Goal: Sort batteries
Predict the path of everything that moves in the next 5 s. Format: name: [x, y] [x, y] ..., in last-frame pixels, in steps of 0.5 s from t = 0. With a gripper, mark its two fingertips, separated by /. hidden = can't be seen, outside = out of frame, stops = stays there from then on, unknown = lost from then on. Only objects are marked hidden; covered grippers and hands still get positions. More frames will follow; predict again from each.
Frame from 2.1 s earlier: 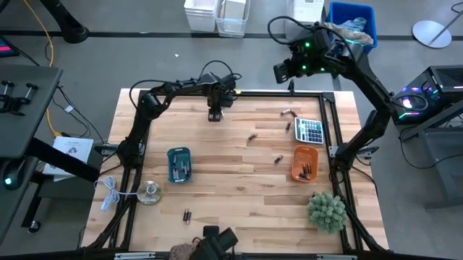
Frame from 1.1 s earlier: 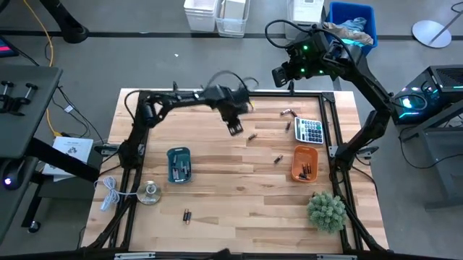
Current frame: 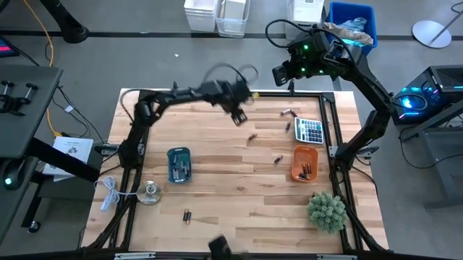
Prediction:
silver battery: hidden hidden hidden [252, 129] [261, 143] [273, 160] [277, 168] hidden hidden [288, 168] [288, 168]
black and copper battery: [252, 136] [252, 136] [252, 136] [252, 136] [250, 142] [248, 149] [246, 152] [245, 153] [245, 153] hidden hidden
black and copper battery: [279, 159] [279, 159] [279, 159] [279, 159] [279, 160] [279, 161] hidden hidden hidden [284, 170] [284, 170]
robot's left gripper: [234, 109]/[238, 115] [224, 100]/[228, 105] [223, 105]/[226, 110] [222, 113]/[222, 113] [218, 109]/[218, 109] [222, 101]/[222, 101] [213, 115]/[213, 115] [212, 116]/[212, 116] [212, 115]/[212, 115] [212, 116]/[212, 116] [213, 111]/[213, 111]
robot's right gripper: [278, 70]/[278, 70] [279, 70]/[279, 70] [279, 69]/[279, 69] [279, 69]/[279, 69] [282, 77]/[282, 77] [277, 146]/[279, 142] [274, 174]/[274, 166] [279, 176]/[278, 169] [247, 159]/[248, 155] [244, 157]/[247, 151] [257, 152]/[258, 151]

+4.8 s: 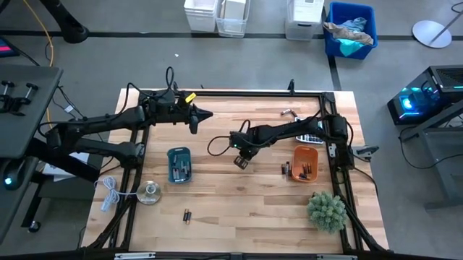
black and copper battery: [294, 113] [294, 113] [294, 113] hidden hidden [294, 113] hidden hidden hidden hidden [296, 164]
robot's left gripper: [212, 115]/[212, 115] [213, 106]/[213, 106] [212, 103]/[212, 103] stops
robot's right gripper: [246, 157]/[247, 156] [296, 155]/[297, 154] [300, 169]/[305, 168] [296, 124]/[305, 124] [291, 113]/[298, 111] [291, 116]/[295, 114] [288, 113]/[289, 112] [307, 166]/[309, 165] [300, 170]/[307, 167] [277, 124]/[286, 124] [272, 116]/[279, 121]

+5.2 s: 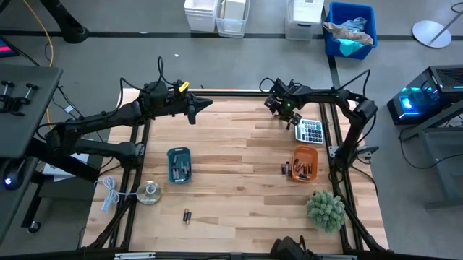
silver battery: [279, 114] hidden hidden [200, 155] [183, 162] [180, 161] hidden [178, 160] stops
robot's left gripper: [212, 102]/[212, 102] [212, 102]/[212, 102] [212, 103]/[212, 103] [213, 100]/[213, 100] [202, 89]/[202, 89] [198, 124]/[198, 124] [193, 197]/[193, 197] [189, 219]/[191, 220] [178, 209]/[186, 211] [180, 212]/[187, 214] [178, 214]/[186, 216]
robot's right gripper: [274, 116]/[280, 120] [278, 124]/[279, 125] [251, 148]/[253, 148] [203, 162]/[204, 161] [183, 169]/[186, 167] [223, 151]/[225, 144] [270, 136]/[274, 130] [285, 154]/[290, 149] [280, 151]/[285, 147] stops

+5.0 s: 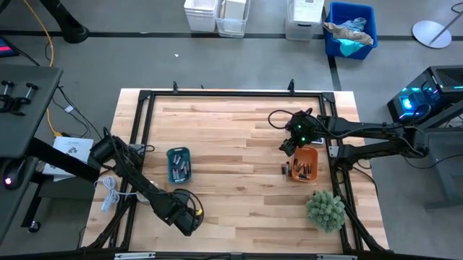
robot's left gripper: [178, 214]/[186, 216] [187, 210]/[188, 210] [236, 154]/[237, 155] [272, 147]/[272, 148] [303, 153]/[303, 154] [301, 157]/[303, 165] [245, 166]/[247, 173] [191, 217]/[193, 224] [187, 216]/[192, 222] [185, 216]/[190, 222] [208, 193]/[208, 194]
robot's right gripper: [279, 149]/[284, 145] [278, 150]/[283, 146] [274, 136]/[276, 133] [291, 100]/[290, 99] [293, 94]/[293, 93] [294, 93]/[294, 92] [291, 98]/[291, 97] [286, 107]/[288, 106] [286, 110]/[288, 108] [285, 114]/[289, 112] [284, 123]/[288, 121]

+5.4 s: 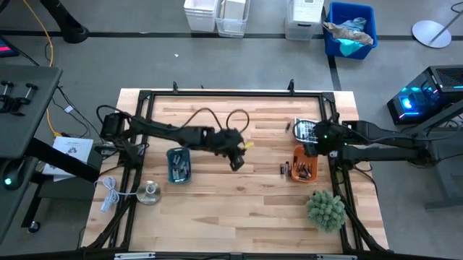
silver battery: [287, 168] [287, 168] [287, 168] [285, 168] [275, 167] [261, 167] [248, 167] [239, 167] hidden hidden hidden
black and copper battery: [290, 172] [290, 172] [290, 172] hidden hidden hidden [255, 177] [244, 179] hidden hidden hidden
black and copper battery: [282, 170] [282, 170] [282, 170] [280, 170] [271, 170] [258, 170] [246, 170] [236, 170] hidden hidden hidden
black and copper battery: [298, 165] hidden hidden hidden hidden hidden hidden hidden [282, 170] stops
black and copper battery: [295, 161] hidden hidden hidden hidden hidden hidden hidden [277, 168] stops
black and copper battery: hidden hidden hidden [248, 131] [260, 141] [279, 156] [292, 167] [291, 170] stops
orange tray: [305, 163] [304, 164] [304, 164] [300, 166] [295, 168] [292, 170] stops
robot's left gripper: [242, 154]/[242, 155] [243, 141]/[243, 142] [237, 131]/[237, 132] [243, 127]/[243, 128] [250, 142]/[250, 143] [269, 157]/[269, 158] [286, 165]/[286, 169] [254, 145]/[257, 153] [222, 168]/[228, 173] [220, 181]/[228, 183] [216, 182]/[225, 184]
robot's right gripper: [305, 154]/[309, 153] [310, 169]/[310, 169] [327, 169]/[327, 169] [319, 163]/[319, 163] [307, 166]/[307, 166] [308, 146]/[308, 146] [308, 134]/[308, 134] [305, 129]/[305, 129] [306, 122]/[306, 122] [308, 117]/[308, 117] [307, 115]/[307, 115]

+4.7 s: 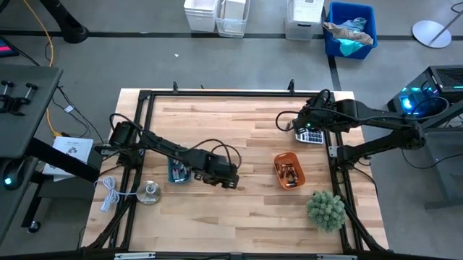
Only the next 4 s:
robot's left gripper: [218, 183]/[226, 185] [217, 182]/[226, 184] [220, 183]/[221, 184] [269, 158]/[270, 159] [287, 158]/[289, 162] [262, 141]/[265, 148] [230, 127]/[235, 132] [227, 131]/[231, 137] [226, 133]/[230, 139]
robot's right gripper: [308, 116]/[308, 116] [306, 114]/[306, 114] [305, 114]/[305, 114] [296, 115]/[296, 115] [290, 110]/[291, 110] [295, 108]/[296, 108] [283, 125]/[287, 123] [284, 126]/[289, 125] [283, 129]/[288, 128]

